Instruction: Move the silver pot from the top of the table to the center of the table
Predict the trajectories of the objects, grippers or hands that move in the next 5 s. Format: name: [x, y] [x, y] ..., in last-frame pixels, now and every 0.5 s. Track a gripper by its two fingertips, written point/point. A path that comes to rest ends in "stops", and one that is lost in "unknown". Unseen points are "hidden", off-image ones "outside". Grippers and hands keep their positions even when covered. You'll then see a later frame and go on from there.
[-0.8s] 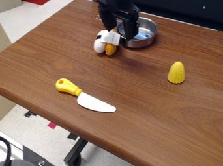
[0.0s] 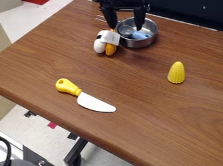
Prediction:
silver pot with wire handle: [136, 32] [136, 32] [136, 32] [136, 32] [136, 32] [137, 33] [141, 37] [150, 36] [153, 33] [144, 30] [129, 45]
measuring spoon with blue handle: [134, 33] [134, 33] [134, 33] [134, 33] [134, 33] [134, 34] [138, 39] [147, 36] [150, 32] [141, 29] [128, 43]
black robot gripper: [113, 28]/[139, 30] [115, 39]/[140, 32] [124, 45]/[143, 33] [120, 47]/[134, 34] [116, 48]/[129, 35] [124, 55]/[135, 40] [134, 54]/[137, 48] [138, 50]/[141, 46] [135, 44]/[138, 41] [119, 37]/[124, 35] [103, 47]/[107, 47]

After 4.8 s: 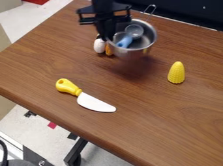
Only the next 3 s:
silver pot with wire handle: [132, 38] [125, 55] [117, 72] [120, 73] [122, 74] stops
measuring spoon with blue handle: [130, 36] [124, 54] [118, 72] [121, 73] stops
black robot gripper: [105, 41]/[110, 41] [98, 56]/[103, 56] [92, 71]/[97, 71] [93, 70]/[103, 71] [94, 62]/[109, 62] [95, 44]/[117, 42] [95, 26]/[125, 22]

